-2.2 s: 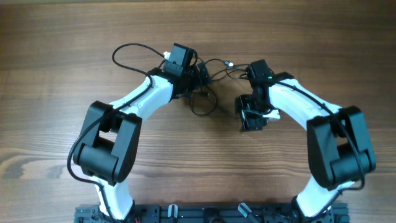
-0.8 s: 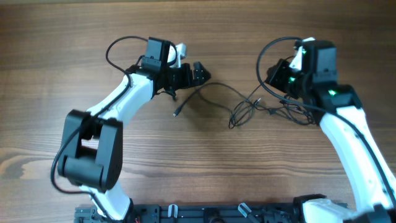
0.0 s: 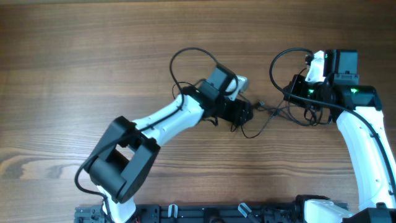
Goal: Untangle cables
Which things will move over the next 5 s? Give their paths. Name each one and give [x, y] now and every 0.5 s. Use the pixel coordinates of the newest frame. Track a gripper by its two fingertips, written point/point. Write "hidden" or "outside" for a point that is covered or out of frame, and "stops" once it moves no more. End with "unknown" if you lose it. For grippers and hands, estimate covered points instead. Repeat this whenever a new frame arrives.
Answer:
black cable with small plugs: [290, 111] [266, 93] [277, 100] [273, 108] [274, 111] [295, 111] [272, 120] [266, 116] [312, 112] [359, 108] [370, 111]
thick black cable: [241, 107] [207, 87] [205, 84] [207, 84] [204, 84] [188, 87] [188, 88] [191, 88] stops
thin black USB cable: [263, 118] [195, 88] [182, 88] [186, 88] [185, 88] [171, 89] [177, 83] [181, 80] stops
robot's left gripper: [236, 110]/[252, 116] [171, 87]/[171, 87] [166, 90]/[166, 90] [174, 91]/[176, 90] [174, 91]/[176, 89] [135, 90]/[135, 90] [142, 90]/[142, 89] [148, 89]/[149, 87] stops
robot's right gripper: [283, 90]/[283, 90] [282, 93]/[282, 93] [329, 96]/[329, 97] [280, 88]/[302, 105] [255, 97]/[261, 103] [359, 102]/[360, 103] [292, 101]/[294, 102] [254, 122]/[279, 133] [270, 104]/[271, 104] outside outside

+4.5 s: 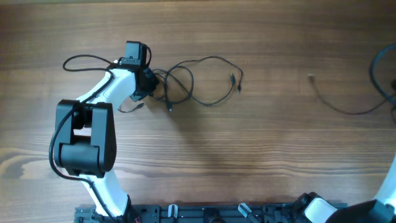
black cable with small plugs: [359, 108] [370, 111] [378, 117] [376, 117] [374, 113] stops
thick black cable: [192, 88] [192, 88] [192, 88] [195, 89] [197, 90] [196, 89] [196, 88] [201, 84] [252, 68] [256, 70] [243, 77]
thin black USB cable: [183, 79] [183, 79] [184, 79] [191, 78] [191, 79] [187, 80] [185, 82] [183, 81] [176, 83] [183, 85] [189, 86]
robot's left gripper: [148, 90]/[150, 88] [148, 89]/[151, 87] [152, 89]/[155, 87] [161, 90]/[173, 83] [156, 85]/[180, 71] [140, 94]/[157, 70] [157, 98]/[167, 88] [134, 79]/[134, 79] [125, 86]/[125, 86] [134, 84]/[134, 84] [165, 94]/[165, 94]
robot's right gripper: outside outside outside [390, 64]/outside [225, 85]/[245, 75] [202, 107]/[208, 98] [204, 104]/[207, 99] [246, 90]/[247, 90] [356, 43]/[356, 44] [359, 55]/[359, 55] [246, 70]/[247, 70]

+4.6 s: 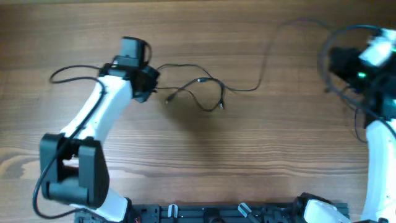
thick black cable: [254, 71] [240, 78] [227, 86] [213, 93] [215, 93] [216, 94] [213, 94] [228, 82] [242, 70] [259, 60] [266, 64]
thin black USB cable: [186, 85] [189, 86] [193, 86] [197, 87] [198, 87] [199, 88] [199, 88] [210, 81] [220, 74] [226, 69] [228, 68]
robot's left gripper: [151, 84]/[151, 84] [165, 94]/[165, 94] [164, 95]/[164, 94] [163, 96]/[163, 95] [162, 97]/[163, 96] [162, 97]/[163, 96] [161, 97]/[163, 96] [161, 97]/[163, 96] [161, 98]/[163, 95] [161, 98]/[165, 94] [203, 80]/[218, 66]
robot's right gripper: [328, 49]/[328, 49] [238, 77]/[238, 77] [212, 93]/[217, 91] [208, 94]/[223, 85] [224, 87]/[224, 87] [268, 56]/[269, 56] [198, 85]/[203, 80] [198, 92]/[211, 75] [218, 76]/[218, 76] [313, 37]/[313, 37] [302, 55]/[302, 55]

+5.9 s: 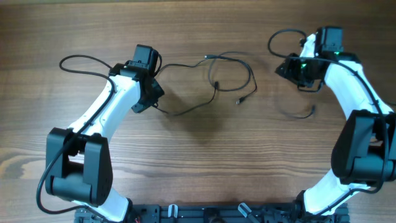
thick black cable: [254, 77] [252, 85] [252, 85] [249, 85] [245, 84] [242, 83] [244, 82] [260, 82] [287, 79] [286, 86] [285, 88]
thin black USB cable: [203, 84] [203, 85] [203, 85] [202, 86] [200, 87] [199, 88] [200, 88] [206, 86] [225, 76] [219, 79] [199, 94]
robot's left gripper: [149, 101]/[149, 101] [154, 99]/[154, 99] [154, 99]/[155, 99] [154, 99]/[155, 99] [154, 97]/[156, 96] [154, 97]/[156, 95] [153, 97]/[157, 95] [153, 97]/[157, 95] [150, 95]/[153, 93] [192, 102]/[212, 81] [156, 110]/[156, 110]
robot's right gripper: [276, 70]/[284, 74] [236, 75]/[246, 77] [240, 78]/[250, 80] [238, 79]/[239, 79] [271, 61]/[284, 64] [200, 69]/[215, 70] [203, 62]/[208, 64] [231, 59]/[231, 59] [319, 47]/[319, 47] [313, 71]/[313, 71] [308, 74]/[309, 74]

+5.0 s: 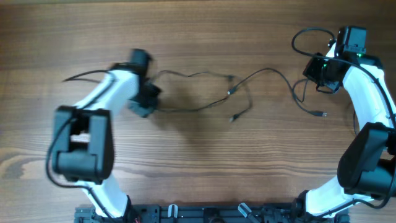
thick black cable: [285, 88] [282, 88] [282, 88] [283, 88] [287, 78] [291, 59] hidden [356, 39] [360, 41] [371, 45] [375, 50]
thin black USB cable: [199, 94] [184, 95] [187, 93] [187, 93] [187, 93] [187, 93] [188, 93] [191, 93] [197, 94] [197, 94] [203, 91]
robot's left gripper: [156, 110]/[156, 110] [129, 105]/[130, 104] [139, 102]/[141, 98] [138, 100]/[142, 95] [138, 101]/[142, 95] [137, 101]/[142, 94] [137, 102]/[143, 94] [148, 101]/[154, 94] [157, 103]/[171, 89] [157, 103]/[171, 88] [176, 92]/[181, 87]
robot's right gripper: [308, 74]/[309, 74] [289, 103]/[301, 110] [269, 97]/[295, 99] [276, 92]/[300, 88] [285, 73]/[286, 73] outside outside outside [385, 47]/outside outside [314, 31]/[334, 46]

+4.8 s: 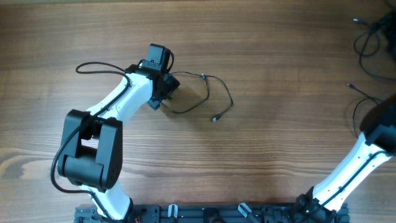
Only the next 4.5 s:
thin black USB cable: [197, 94] [213, 85] [201, 84] [201, 89] [197, 93] [195, 99] [195, 102] [195, 103] [219, 69] [281, 33]
robot's left gripper: [159, 99]/[173, 86] [183, 96]/[206, 82] [145, 90]/[163, 67] [141, 94]/[160, 72] [134, 95]/[151, 71] [120, 101]/[136, 76] [117, 104]/[132, 78] [117, 104]/[132, 79] [117, 105]/[133, 79] [122, 105]/[139, 79]
robot's right gripper: [366, 25]/[383, 46] [250, 44]/[272, 48] [193, 71]/[208, 56] [192, 91]/[204, 75] [191, 96]/[200, 80] [184, 105]/[194, 84] [201, 109]/[209, 92] [182, 109]/[191, 87] [213, 63]/[213, 63] outside

